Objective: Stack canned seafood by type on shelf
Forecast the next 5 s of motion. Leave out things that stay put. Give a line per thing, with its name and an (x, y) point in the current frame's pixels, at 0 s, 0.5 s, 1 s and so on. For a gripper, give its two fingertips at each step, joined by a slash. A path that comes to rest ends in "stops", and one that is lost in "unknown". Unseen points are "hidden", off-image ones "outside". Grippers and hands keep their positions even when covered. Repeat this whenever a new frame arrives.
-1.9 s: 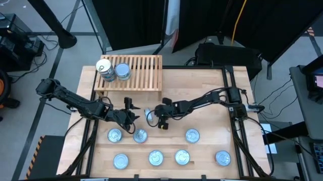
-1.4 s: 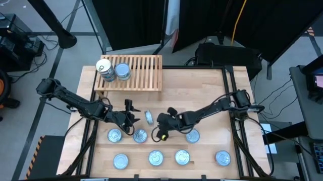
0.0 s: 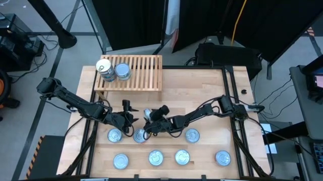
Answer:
pale green label tuna can: (148, 115) (149, 114) (152, 122) (153, 121) (151, 124) (150, 124) (150, 124) (136, 88) (125, 62) (124, 63) (124, 65)
robot's left gripper: (139, 111)/(138, 119) (139, 111)/(139, 119) (144, 116)/(143, 126) (145, 114)/(145, 126) (150, 117)/(149, 129) (150, 121)/(150, 126) (150, 120)/(149, 125) (142, 93)/(144, 99) (119, 58)/(123, 62) (122, 62)/(125, 66) (122, 64)/(124, 68)
robot's right gripper: (145, 117)/(152, 110) (149, 117)/(151, 114) (150, 123)/(151, 119) (150, 123)/(151, 119) (148, 126)/(149, 121) (148, 126)/(149, 121) (150, 122)/(152, 113) (178, 108)/(183, 97) (183, 108)/(188, 97) stops

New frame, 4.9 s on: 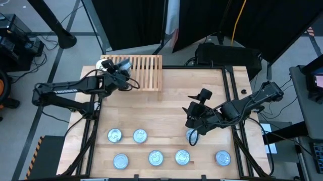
robot's left gripper: (121, 64)/(124, 68) (120, 63)/(124, 68) (121, 63)/(125, 69) (119, 62)/(125, 70) (119, 62)/(125, 70) (118, 65)/(124, 72) (120, 68)/(126, 75) (123, 65)/(129, 72) (134, 109)/(134, 116) (119, 144)/(118, 148) (116, 159)/(116, 163)
robot's right gripper: (183, 107)/(188, 97) (183, 107)/(188, 97) (183, 107)/(188, 97) (183, 107)/(188, 97) (183, 107)/(188, 97) (183, 107)/(188, 97) (183, 107)/(188, 97) (183, 107)/(188, 97) (181, 110)/(185, 99) (165, 138)/(163, 126) (155, 143)/(153, 133)

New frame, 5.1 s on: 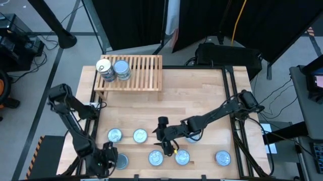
pale green label tuna can: (121, 161) (122, 161) (125, 152) (128, 142) (127, 140) (123, 143) (130, 147) (141, 152) (140, 152) (138, 151) (134, 134)
silver pull-tab can: (140, 136) (140, 136) (142, 134) (145, 132) stops
robot's left gripper: (116, 162)/(116, 166) (117, 163)/(116, 166) (125, 143)/(125, 147) (125, 141)/(126, 144) (124, 144)/(125, 147) (123, 148)/(123, 148) (121, 150)/(121, 150) (123, 149)/(124, 152) (136, 145)/(135, 159) (137, 145)/(136, 156) (139, 142)/(138, 147)
robot's right gripper: (154, 144)/(153, 134) (151, 144)/(150, 138) (150, 139)/(149, 135) (144, 138)/(144, 137) (144, 137)/(144, 137) (144, 137)/(144, 137) (144, 137)/(144, 137) (149, 136)/(149, 136) (160, 133)/(160, 133) stops

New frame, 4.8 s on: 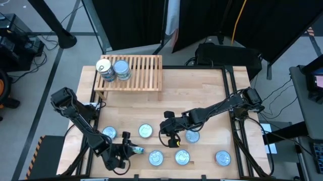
pale green label tuna can: (137, 150) (131, 110) (124, 75) (119, 63) stops
robot's left gripper: (138, 147)/(137, 152) (137, 119)/(138, 124) (123, 69)/(124, 74) (119, 59)/(120, 65) (122, 60)/(123, 66) (122, 59)/(124, 69) (122, 60)/(125, 70) (133, 96)/(132, 107) (131, 124)/(129, 135) (120, 131)/(121, 138) (106, 131)/(107, 134)
robot's right gripper: (162, 134)/(162, 134) (162, 132)/(162, 132) (163, 131)/(163, 131) (162, 131)/(162, 131) (162, 131)/(162, 131) (162, 131)/(162, 131) (162, 131)/(162, 131) (162, 131)/(162, 131) (156, 131)/(156, 131) (158, 142)/(158, 142) (159, 141)/(159, 141)

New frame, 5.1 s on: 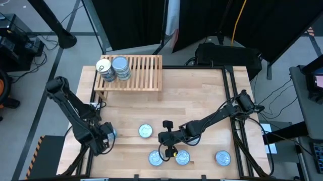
blue label tuna can: (110, 133) hidden hidden hidden hidden (115, 126) (115, 126) (115, 126) (114, 130) (115, 135) (118, 139)
robot's left gripper: (106, 131)/(107, 133) (116, 132)/(116, 132) (118, 132)/(118, 132) (120, 134)/(120, 134) (126, 138)/(126, 138) (114, 123)/(114, 124) (109, 131)/(109, 131) (109, 131)/(109, 131) (111, 133)/(111, 133) (110, 135)/(110, 135) (116, 143)/(116, 146)

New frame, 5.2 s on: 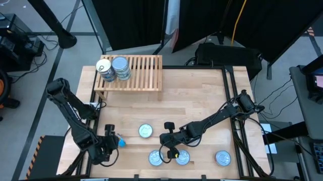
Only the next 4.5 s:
blue label tuna can: (119, 140) (120, 142) (123, 142) (130, 133) (132, 124) (132, 125) (136, 124) (140, 123) (142, 123) (145, 117)
robot's left gripper: (119, 139)/(118, 147) (123, 137)/(118, 146) (122, 138)/(120, 142) (132, 130)/(131, 136) (132, 115)/(130, 121) (134, 120)/(133, 125) (139, 119)/(138, 123) (141, 119)/(140, 123) (143, 112)/(143, 118) (133, 86)/(136, 96)
robot's right gripper: (162, 143)/(162, 143) (162, 143)/(162, 143) (162, 143)/(162, 143) (158, 132)/(158, 132) (151, 130)/(150, 130) (147, 131)/(145, 135) (146, 127)/(143, 132) (145, 123)/(143, 127) (146, 124)/(144, 125) (148, 121)/(146, 120)

